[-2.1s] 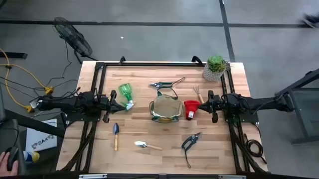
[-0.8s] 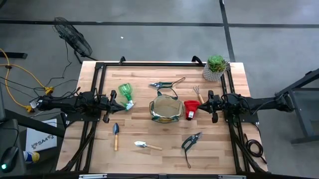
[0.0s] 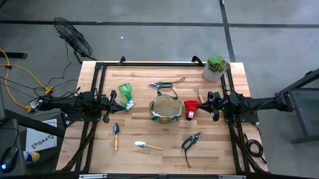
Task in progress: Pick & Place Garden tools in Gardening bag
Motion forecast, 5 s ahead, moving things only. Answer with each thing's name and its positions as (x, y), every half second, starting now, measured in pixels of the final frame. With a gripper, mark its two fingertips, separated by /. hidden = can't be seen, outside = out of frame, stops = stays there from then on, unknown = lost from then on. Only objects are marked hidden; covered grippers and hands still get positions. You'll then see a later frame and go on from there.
robot's right gripper: (197, 106)/(197, 106) (197, 108)/(197, 108) (194, 117)/(194, 117) (187, 141)/(187, 141) (190, 161)/(190, 161) (190, 163)/(190, 163) (190, 163)/(190, 163) (192, 165)/(192, 165) (189, 169)/(189, 169) (184, 169)/(187, 167) (184, 163)/(188, 160)

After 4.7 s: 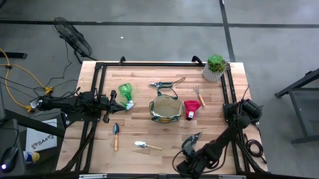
green pruning shears: (191, 141) (191, 141) (191, 141) (191, 141) (191, 141) (189, 139) hidden (190, 128) (187, 126) (188, 117) (189, 108)
robot's right gripper: (183, 168)/(187, 165) (184, 162)/(188, 159) (183, 159)/(188, 156) (185, 155)/(187, 153) (185, 153)/(186, 152) (183, 148)/(183, 148) (183, 139)/(183, 139) (186, 128)/(186, 128) (188, 125)/(188, 125) (192, 120)/(192, 119) (192, 105)/(192, 105)

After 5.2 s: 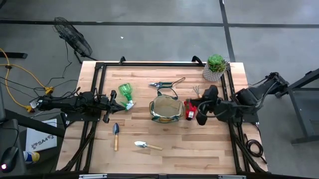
green pruning shears: (189, 104) (187, 104) (185, 104) (183, 104) (182, 105) (182, 106) (184, 108) (186, 110) (187, 113) (188, 115) (188, 115)
robot's right gripper: (190, 101)/(191, 101) (189, 97)/(189, 97) (186, 99)/(186, 99) (183, 100)/(183, 100) (181, 101)/(181, 100) (182, 102)/(182, 102) (185, 106)/(185, 106) (187, 109)/(187, 109) (190, 113)/(190, 113) (192, 116)/(192, 116) (194, 118)/(194, 117)

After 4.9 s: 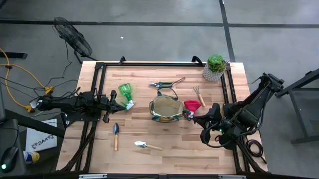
robot's right gripper: (193, 118)/(193, 118) (195, 119)/(195, 119) (197, 120)/(197, 120) (197, 118)/(197, 118) (197, 120)/(197, 120) (196, 120)/(196, 120) (196, 120)/(196, 120) (193, 111)/(193, 111) (189, 105)/(189, 105) stops

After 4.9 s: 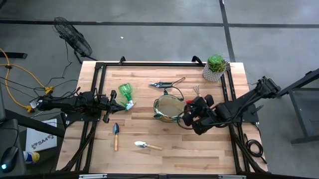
robot's right gripper: (188, 103)/(188, 103) (185, 105)/(185, 105) (183, 102)/(183, 102) (181, 101)/(181, 101) (181, 101)/(181, 101) (180, 102)/(183, 99) (194, 95)/(198, 92) (206, 99)/(211, 96) (206, 101)/(210, 99) (204, 102)/(210, 99) (202, 104)/(208, 101)

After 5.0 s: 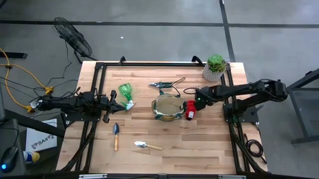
small wooden-handled rake: (199, 96) (199, 96) (199, 96) (199, 96) (200, 96) (203, 96) (204, 97) (193, 96) (182, 95) (174, 92) (168, 87)
robot's right gripper: (202, 104)/(208, 101) (199, 101)/(205, 98) (197, 97)/(203, 94) (196, 98)/(202, 96) (198, 97)/(200, 96) (202, 99)/(204, 99) (205, 100)/(206, 100) (197, 97)/(198, 96) (181, 99)/(182, 98) (169, 96)/(170, 95) (167, 91)/(168, 91)

